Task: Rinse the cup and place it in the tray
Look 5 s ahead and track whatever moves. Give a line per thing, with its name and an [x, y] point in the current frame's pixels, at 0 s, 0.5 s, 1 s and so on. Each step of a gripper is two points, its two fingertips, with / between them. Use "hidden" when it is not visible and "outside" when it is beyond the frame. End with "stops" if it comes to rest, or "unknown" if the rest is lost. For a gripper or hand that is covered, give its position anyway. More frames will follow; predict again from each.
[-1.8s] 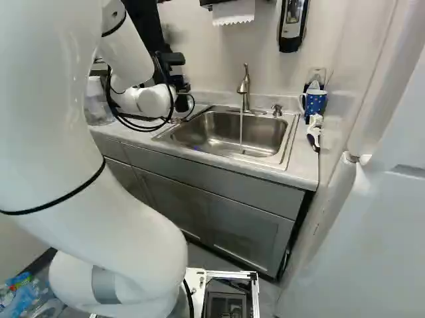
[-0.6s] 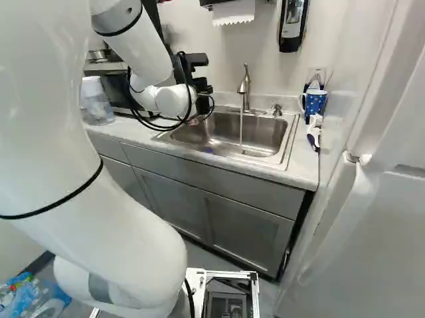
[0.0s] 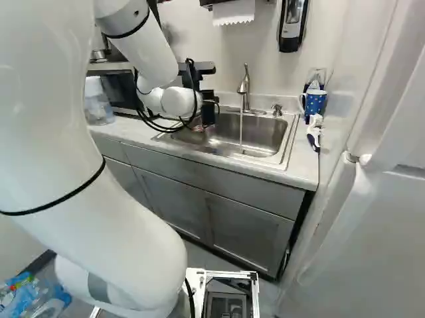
dark plastic cup: [209, 109] [214, 114] [224, 117] [232, 122] [236, 125] stops
black robot gripper: [201, 99]/[216, 100] [207, 104]/[223, 105] [217, 107]/[233, 109] [224, 112]/[241, 114] [228, 115]/[244, 117] stops

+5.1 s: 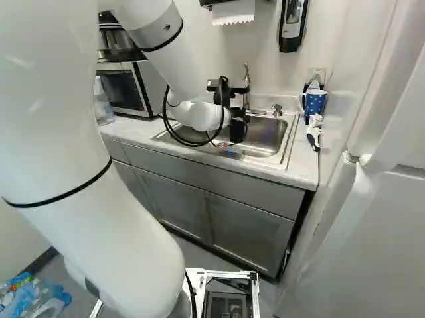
dark plastic cup: [237, 126] [237, 126] [237, 126] [237, 126] [237, 126] [237, 126] [237, 126] [235, 124] [226, 118] [218, 111] [214, 103]
black robot gripper: [230, 116]/[246, 118] [230, 116]/[246, 118] [230, 116]/[246, 118] [230, 116]/[246, 118] [230, 116]/[246, 118] [230, 116]/[246, 118] [230, 116]/[246, 118] [228, 114]/[244, 116] [219, 109]/[236, 111] [210, 101]/[227, 103] [206, 94]/[223, 95]

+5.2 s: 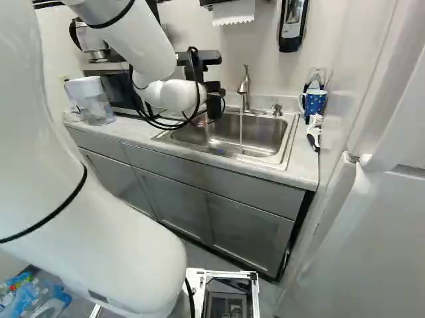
dark plastic cup: [213, 101] [212, 99] [211, 98] [210, 96] [210, 94] [210, 92] [211, 89] stops
black robot gripper: [205, 91]/[222, 92] [205, 90]/[222, 93] [205, 88]/[222, 93] [206, 86]/[221, 94] [209, 84]/[220, 95] [211, 82]/[220, 96] [214, 80]/[219, 96] stops

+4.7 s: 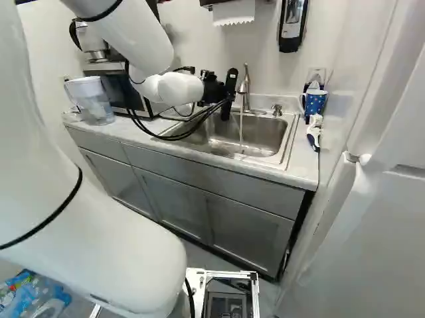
dark plastic cup: [212, 85] [211, 87] [210, 89] [209, 91] [208, 94] [209, 96] [210, 96] [206, 92] [203, 88] [198, 84] [191, 82]
black robot gripper: [218, 81]/[216, 97] [216, 79]/[218, 96] [214, 80]/[219, 96] [211, 82]/[219, 95] [208, 83]/[220, 95] [206, 86]/[221, 93] [204, 87]/[221, 91] [200, 83]/[217, 86] [196, 80]/[213, 82] [191, 76]/[208, 77] [183, 74]/[200, 75]

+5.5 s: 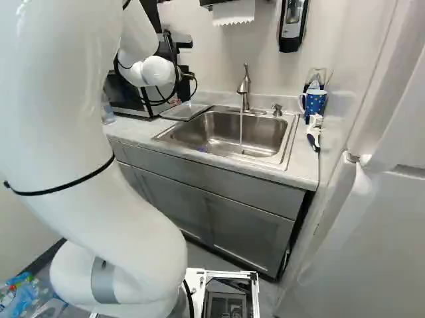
dark plastic cup: [183, 84] [184, 91] [185, 95] [184, 94] [184, 95] [184, 99] stops
black robot gripper: [176, 76]/[192, 76] [177, 82]/[192, 83] [177, 86]/[193, 87] [177, 86]/[192, 87] [177, 87]/[192, 88] [175, 89]/[195, 91] [172, 89]/[199, 91] [171, 85]/[199, 87] [170, 79]/[198, 80] [170, 72]/[198, 73] [172, 66]/[200, 66]

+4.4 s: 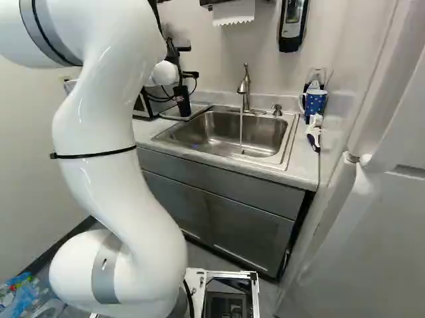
black robot gripper: [169, 74]/[197, 75] [171, 67]/[199, 68] [176, 62]/[204, 63] [184, 58]/[212, 59] [194, 54]/[222, 55] [204, 51]/[232, 52] [214, 47]/[242, 49] [220, 47]/[247, 49] [224, 49]/[251, 51] [224, 51]/[251, 53] [223, 54]/[249, 56]

